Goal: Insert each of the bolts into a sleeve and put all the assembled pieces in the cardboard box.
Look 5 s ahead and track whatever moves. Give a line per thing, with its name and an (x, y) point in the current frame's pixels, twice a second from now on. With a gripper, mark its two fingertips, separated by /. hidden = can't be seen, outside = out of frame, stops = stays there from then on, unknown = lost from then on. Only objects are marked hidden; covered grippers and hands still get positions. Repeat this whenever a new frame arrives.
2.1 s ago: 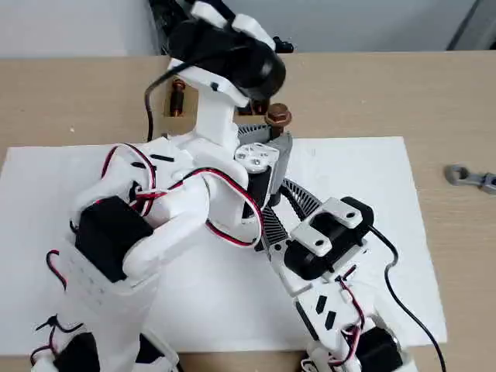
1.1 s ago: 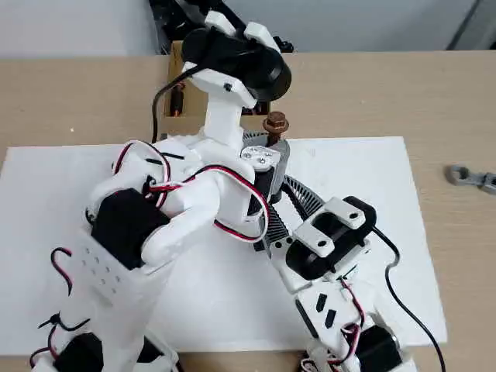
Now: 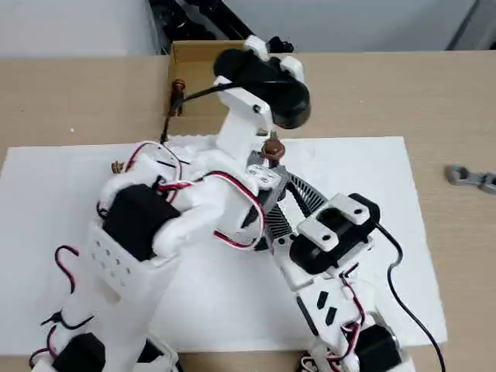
copper bolt: (273, 164) (281, 177) (280, 126) (262, 92) hidden hidden hidden (243, 96) stops
black sleeve: (277, 190) (281, 181) (281, 131) (255, 84) (243, 69) (243, 78) (243, 87) (243, 92) stops
copper bolt with black sleeve: hidden hidden (243, 97) (243, 97) hidden hidden hidden (203, 100) (188, 102) stops
left gripper: (262, 155)/(283, 167) (233, 147)/(258, 165) (177, 130)/(203, 138) (130, 126)/(158, 132) (126, 131)/(153, 136) (124, 134)/(151, 138) (122, 137)/(150, 140) (120, 150)/(146, 150) (118, 170)/(141, 163) (114, 162)/(142, 143) (114, 165)/(139, 135)
right gripper: (266, 191)/(288, 174) (270, 178)/(292, 169) (267, 132)/(290, 126) (245, 86)/(265, 80) (235, 73)/(253, 67) (238, 78)/(257, 73) (241, 84)/(261, 80) (248, 87)/(269, 83) (261, 87)/(284, 84) (275, 104)/(297, 100) (288, 134)/(308, 131)

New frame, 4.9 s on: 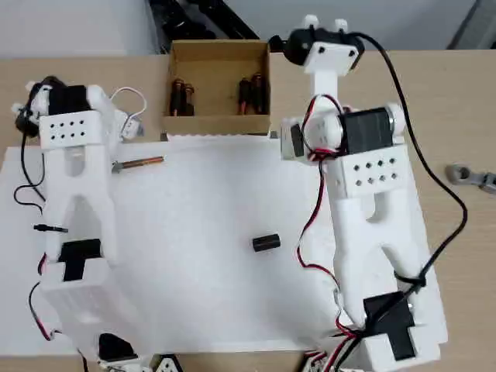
copper bolt: (138, 164) (139, 166) (140, 168) (141, 170) (126, 168) (142, 132) (116, 105) (97, 154) (89, 175) (94, 177) (98, 179)
left gripper: (113, 164)/(139, 133) (116, 170)/(136, 143) (118, 175)/(133, 153) (121, 181)/(129, 163) (113, 164)/(120, 155) (133, 122)/(144, 118) (107, 98)/(126, 98) (88, 148)/(109, 145) (80, 169)/(102, 165) (85, 172)/(107, 170) (88, 173)/(111, 173)
right gripper: (288, 133)/(308, 130) (288, 138)/(308, 135) (288, 143)/(308, 139) (288, 147)/(308, 144) (288, 147)/(308, 144) (286, 193)/(308, 189) (291, 236)/(314, 231) (279, 221)/(304, 230) (256, 221)/(285, 230) (246, 229)/(275, 234) (251, 237)/(274, 236)

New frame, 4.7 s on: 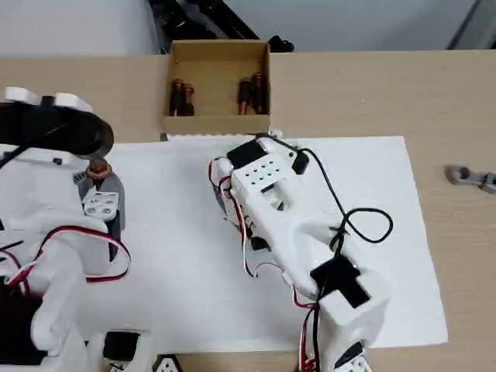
copper bolt: (98, 179) (98, 179) (99, 178) (99, 178) (99, 178) (91, 152) (88, 120) (125, 99) (189, 91) (234, 106) (259, 128)
black sleeve: (264, 241) (264, 241) (264, 241) (264, 241) (263, 219) (258, 153) (264, 167) (271, 182) (267, 191) (262, 203) (262, 213)
left gripper: (88, 174)/(111, 174) (88, 173)/(111, 173) (88, 173)/(111, 173) (88, 173)/(112, 173) (88, 173)/(112, 173) (81, 147)/(103, 144) (79, 117)/(102, 113) (116, 96)/(138, 91) (178, 86)/(201, 83) (222, 100)/(246, 101) (248, 120)/(271, 126)
right gripper: (246, 232)/(276, 237) (254, 240)/(273, 235) (259, 246)/(271, 234) (260, 247)/(269, 234) (258, 225)/(268, 212) (240, 171)/(263, 162) (248, 169)/(275, 157) (255, 185)/(283, 173) (252, 193)/(278, 183) (248, 205)/(273, 194) (247, 215)/(272, 202)

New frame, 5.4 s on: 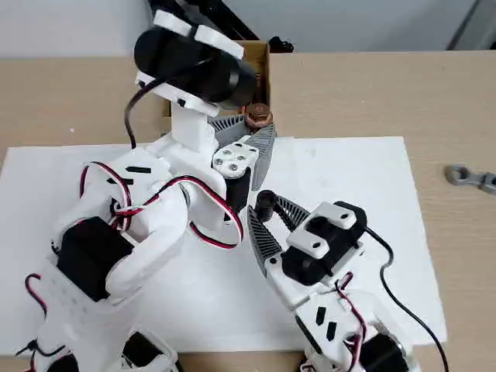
copper bolt: (258, 129) (262, 140) (266, 147) (269, 153) (274, 156) (280, 155) (276, 160) (274, 172) (270, 194) (272, 180) (268, 133)
black sleeve: (265, 205) (263, 208) (264, 208) (265, 208) (266, 208) (269, 207) (269, 206) (270, 205) (270, 206) (272, 188) (267, 138)
left gripper: (246, 119)/(272, 126) (250, 130)/(276, 137) (255, 136)/(279, 143) (259, 142)/(283, 149) (264, 145)/(287, 152) (271, 142)/(293, 150) (265, 150)/(288, 157) (263, 160)/(285, 168) (274, 166)/(307, 179) (229, 151)/(259, 162) (142, 145)/(160, 148)
right gripper: (250, 207)/(276, 195) (248, 212)/(274, 197) (249, 212)/(274, 198) (250, 212)/(275, 199) (252, 212)/(277, 198) (256, 211)/(281, 196) (257, 211)/(281, 195) (258, 210)/(283, 195) (257, 211)/(282, 195) (258, 190)/(285, 178) (253, 136)/(281, 128)

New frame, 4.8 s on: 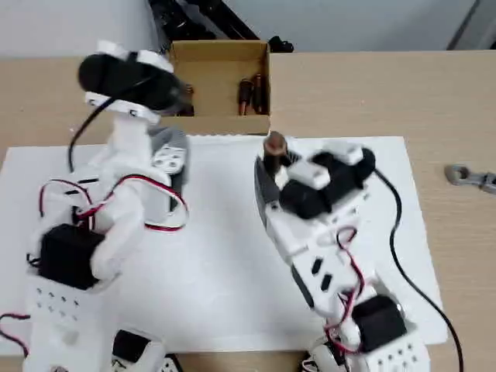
copper bolt: (274, 157) (260, 97) hidden hidden hidden (212, 96) (205, 96) (200, 95) stops
black sleeve: (273, 162) (258, 102) hidden hidden (230, 96) (219, 93) (205, 92) (201, 92) stops
left gripper: (167, 129)/(184, 133) (103, 170)/(122, 170) (101, 176)/(119, 176) (101, 177)/(118, 177) (101, 177)/(118, 177) (101, 177)/(118, 177) (100, 176)/(117, 176) (96, 165)/(113, 165) (109, 170)/(126, 172) (122, 193)/(137, 195) (128, 208)/(142, 211)
right gripper: (258, 159)/(288, 151) (246, 102)/(270, 95) (251, 72)/(272, 67) (238, 71)/(257, 66) (223, 90)/(243, 84) (218, 97)/(246, 89) (221, 84)/(254, 75) (243, 93)/(268, 85) (308, 204)/(322, 198) (319, 236)/(332, 232) (318, 244)/(330, 239)

